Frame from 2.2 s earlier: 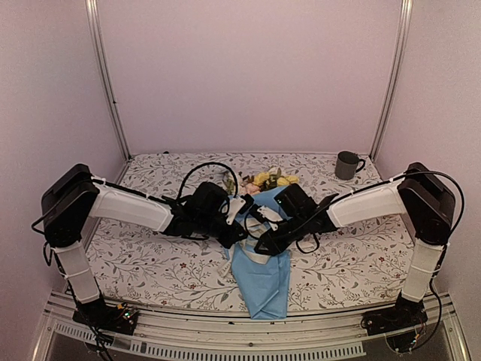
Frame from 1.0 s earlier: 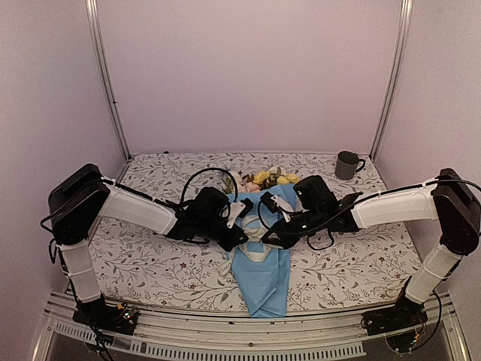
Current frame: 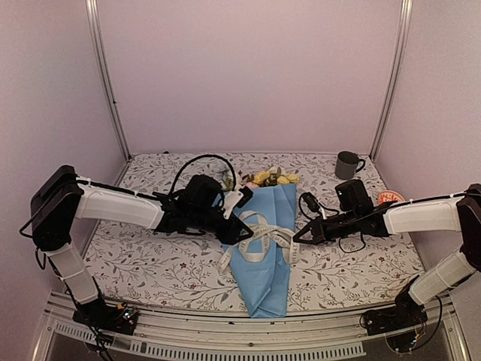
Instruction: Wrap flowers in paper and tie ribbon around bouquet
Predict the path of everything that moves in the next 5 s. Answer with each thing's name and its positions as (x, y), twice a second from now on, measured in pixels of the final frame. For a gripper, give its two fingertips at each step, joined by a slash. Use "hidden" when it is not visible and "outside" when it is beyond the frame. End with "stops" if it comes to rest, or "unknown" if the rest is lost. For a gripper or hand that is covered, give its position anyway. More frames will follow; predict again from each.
cream printed ribbon: (260, 240) (260, 240) (261, 242) (258, 247) (257, 248) (257, 245) (256, 236) (260, 230) (269, 225) (279, 220) (275, 224)
robot's left gripper: (243, 226)/(252, 234) (241, 211)/(252, 220) (226, 224)/(226, 224) (195, 227)/(195, 227) (166, 225)/(166, 225) (172, 223)/(180, 225) (253, 181)/(264, 200) (279, 190)/(284, 210) (274, 187)/(281, 208) (268, 183)/(278, 202) (167, 229)/(189, 233)
robot's right gripper: (294, 239)/(295, 239) (295, 242)/(295, 242) (312, 235)/(312, 235) (337, 237)/(337, 237) (343, 232)/(343, 232) (324, 205)/(324, 205) (301, 169)/(301, 169) (295, 158)/(294, 158) (305, 115)/(305, 115) (313, 134)/(313, 134) (314, 154)/(314, 154)

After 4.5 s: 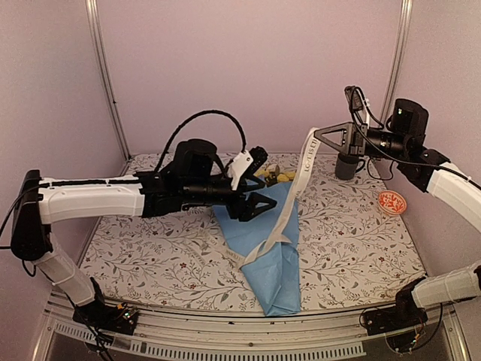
blue paper-wrapped flower bouquet: (260, 232) (260, 232) (260, 232) (260, 232) (260, 231) (260, 229) (256, 223) (251, 217) stops
cream printed ribbon: (279, 220) (275, 224) (270, 228) (271, 218) (270, 217) (263, 221) (264, 224) (264, 227) (264, 229) (260, 226) (259, 219)
robot's left gripper: (262, 185)/(274, 202) (168, 232)/(189, 236) (189, 242)/(189, 242) (190, 221)/(190, 221) (183, 214)/(183, 214) (137, 214)/(137, 214) (103, 229)/(103, 229) (93, 241)/(93, 241) (93, 239)/(93, 239) (133, 192)/(133, 192) (179, 133)/(179, 133)
robot's right gripper: (315, 135)/(315, 135) (314, 154)/(314, 154) (314, 152)/(315, 152) (329, 129)/(330, 129) (331, 138)/(331, 138) (384, 169)/(384, 169) (411, 204)/(411, 205) (411, 206)/(411, 206) (409, 206)/(409, 206) (379, 155)/(379, 155) (362, 114)/(362, 114)

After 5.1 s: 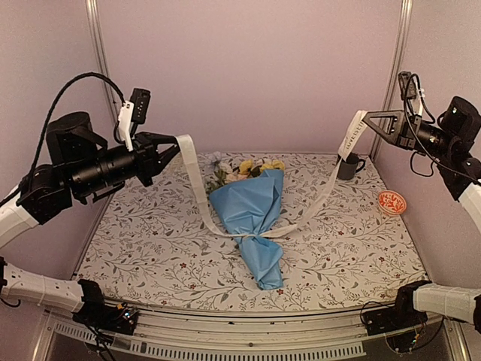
blue paper-wrapped flower bouquet: (248, 215) (248, 215) (248, 215) (248, 215) (248, 215) (248, 215) (246, 220) (238, 237) (238, 245) stops
cream printed ribbon: (259, 217) (263, 230) (258, 238) (250, 231) (242, 224) (240, 223) (243, 232) (252, 257) (255, 266) (257, 268) (251, 269)
robot's left gripper: (185, 142)/(185, 142) (171, 188)/(171, 188) (173, 217)/(173, 217) (164, 140)/(164, 140) (162, 121)/(162, 121) (159, 119)/(159, 119) (156, 126)/(156, 126) (179, 254)/(189, 260) (204, 259)/(216, 275) (220, 256)/(222, 258) (210, 275)/(210, 275)
robot's right gripper: (364, 117)/(363, 117) (364, 138)/(364, 138) (338, 198)/(356, 209) (290, 201)/(309, 194) (216, 210)/(222, 193) (203, 231)/(206, 217) (212, 232)/(212, 232) (224, 252)/(224, 252) (225, 256)/(225, 255) (225, 255)/(225, 255) (230, 267)/(230, 267)

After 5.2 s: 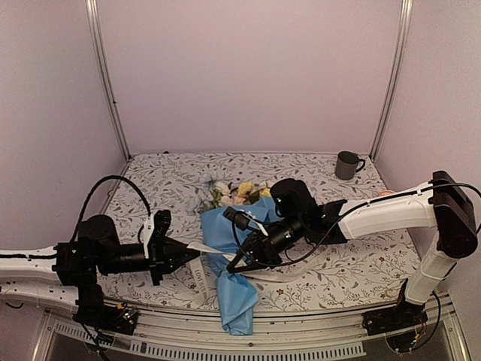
robot's left gripper: (200, 253)/(200, 253) (206, 234)/(206, 234) (203, 254)/(214, 264) (209, 246)/(222, 271) (227, 247)/(240, 270) (232, 254)/(241, 271) (232, 258)/(239, 269) (235, 258)/(241, 267) (241, 262)/(241, 262) stops
robot's right gripper: (230, 269)/(230, 269) (228, 271)/(228, 271) (226, 272)/(226, 272) (219, 261)/(219, 261) (216, 259)/(216, 259) (217, 259)/(217, 259) (220, 260)/(220, 260) (220, 257)/(220, 257) (220, 256)/(220, 256) (244, 243)/(253, 237) (328, 224)/(340, 225)

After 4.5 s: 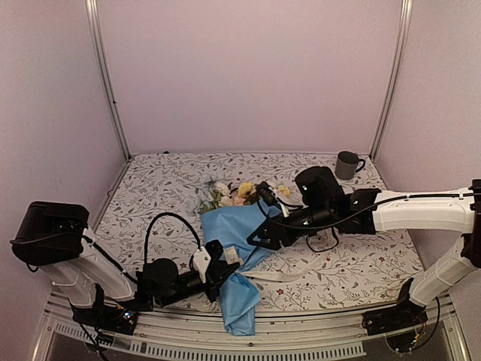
cream printed ribbon: (253, 272) (253, 272) (253, 272) (245, 266) (231, 257) (220, 249) (222, 256) (225, 266) stops
robot's right gripper: (248, 240)/(259, 235) (329, 226)/(340, 227) (317, 232)/(327, 230) (319, 230)/(319, 230) (281, 107)/(281, 107) (135, 181)/(135, 181) (128, 195)/(133, 193) (134, 217)/(160, 205) (230, 206)/(239, 185) (236, 264)/(236, 245) (227, 260)/(227, 260)

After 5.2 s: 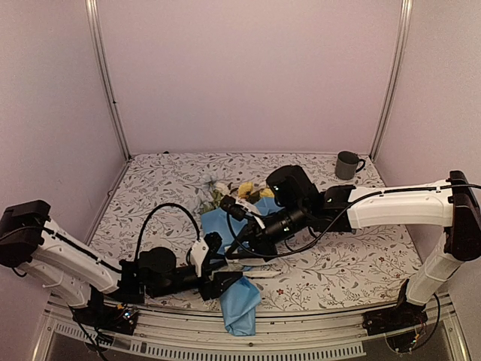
cream printed ribbon: (225, 269) (228, 269) (228, 269) (229, 269) (241, 267) (271, 264) (279, 271) (268, 271) (258, 272) (255, 272) (254, 272)
robot's left gripper: (231, 259)/(242, 274) (185, 231)/(202, 233) (147, 257)/(168, 256) (161, 259)/(162, 259) (220, 222)/(220, 222) (321, 277)/(321, 277) (355, 305)/(355, 305) (330, 298)/(329, 305) (313, 265)/(314, 299) (218, 225)/(231, 240) (228, 233)/(236, 245)
robot's right gripper: (227, 256)/(227, 255) (229, 246)/(229, 245) (228, 253)/(229, 252) (227, 252)/(227, 252) (229, 245)/(229, 244) (230, 224)/(230, 224) (231, 223)/(231, 223) (232, 225)/(232, 225) (233, 226)/(233, 226) (228, 228)/(228, 228) (225, 229)/(225, 229)

